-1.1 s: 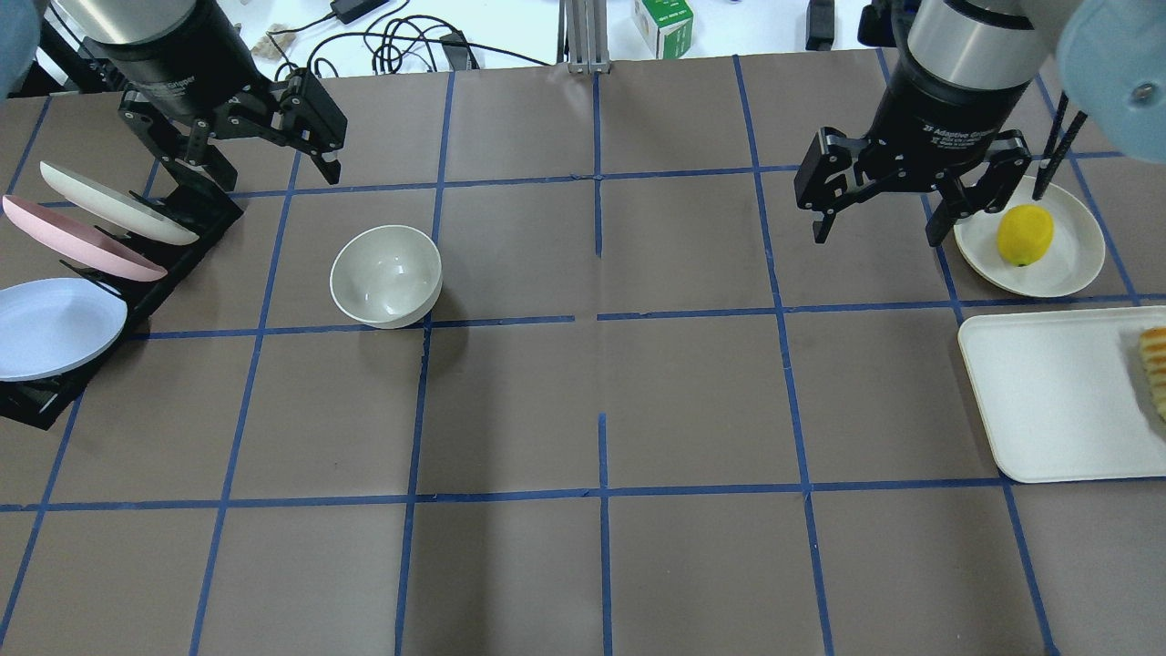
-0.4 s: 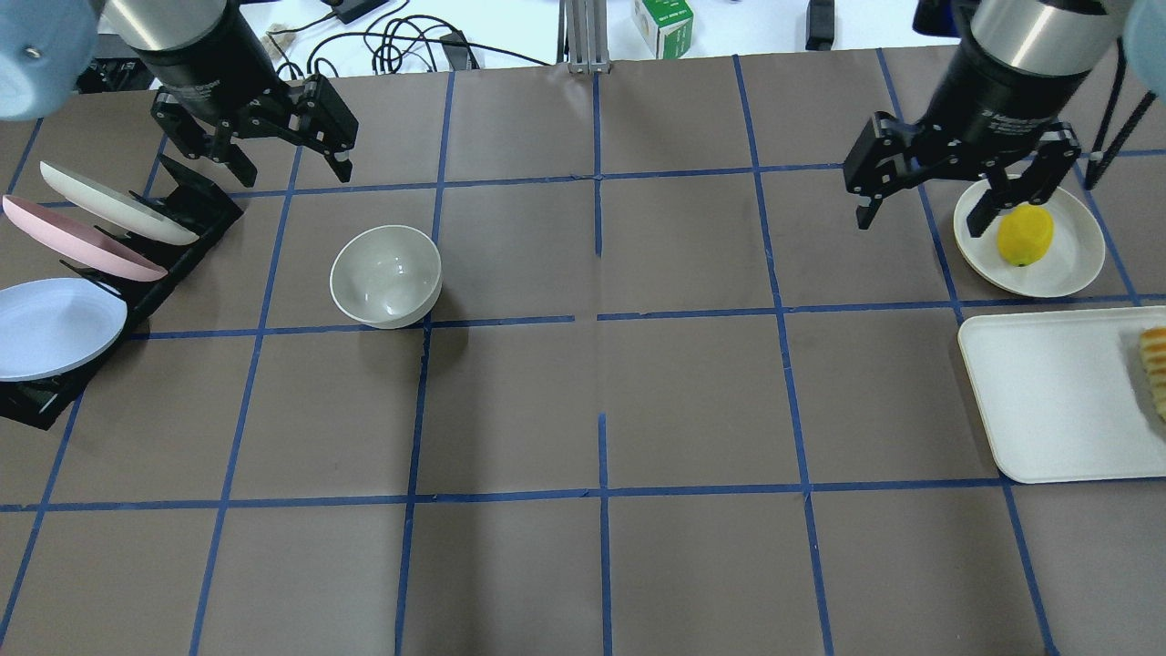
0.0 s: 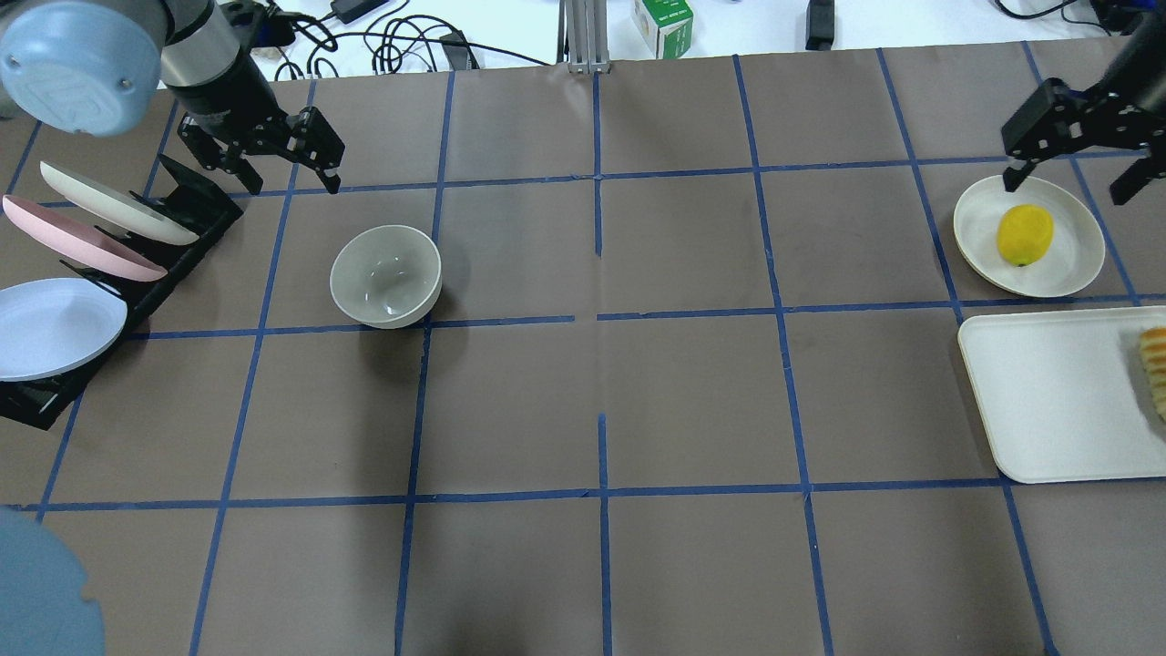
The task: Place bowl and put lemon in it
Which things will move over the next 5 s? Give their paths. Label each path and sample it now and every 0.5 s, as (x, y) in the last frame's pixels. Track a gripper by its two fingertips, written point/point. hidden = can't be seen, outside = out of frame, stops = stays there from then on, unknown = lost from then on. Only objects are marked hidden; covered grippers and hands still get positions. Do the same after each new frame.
white bowl: (386, 277) (386, 277) (386, 277) (387, 274) (407, 262) (516, 259) (564, 272) (588, 288) stops
yellow lemon: (1024, 233) (1024, 233) (1024, 233) (1024, 233) (1024, 233) (1024, 233) (1001, 210) (959, 182) (822, 182) (668, 225) (594, 268)
robot's left gripper: (263, 191)/(334, 190) (288, 257)/(347, 259) (318, 278)/(369, 279) (343, 285)/(354, 284) (359, 271)/(359, 271) (471, 269)/(471, 269) (537, 289)/(537, 289) (533, 283)/(543, 281) (419, 226)/(487, 218) (279, 227)/(363, 232) (252, 208)/(339, 208)
robot's right gripper: (1011, 186)/(1111, 198) (1068, 188)/(1154, 201) (1035, 196)/(1111, 209) (1009, 205)/(1078, 218) (994, 216)/(1060, 229) (997, 227)/(1043, 236) (1006, 207)/(1054, 215) (927, 176)/(978, 182) (785, 178)/(834, 183) (636, 217)/(682, 221) (571, 261)/(615, 265)

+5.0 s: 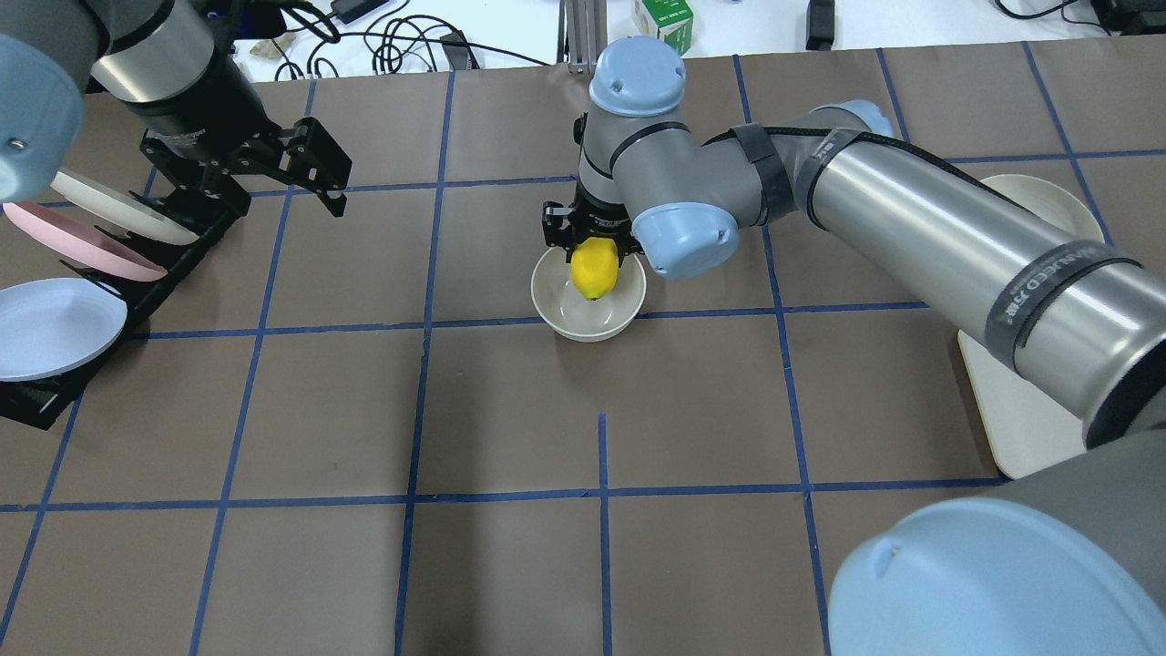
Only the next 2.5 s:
yellow lemon: (594, 266) (587, 288) stops
robot's left gripper: (251, 210)/(338, 210) (249, 203)/(338, 200) (245, 205)/(334, 201) (236, 214)/(327, 214) (231, 204)/(323, 205) (228, 203)/(320, 203)
robot's right gripper: (573, 260)/(616, 264) (565, 282)/(607, 285) (565, 290)/(616, 293) (575, 251)/(643, 258) (708, 193)/(791, 203) (826, 200)/(925, 212)

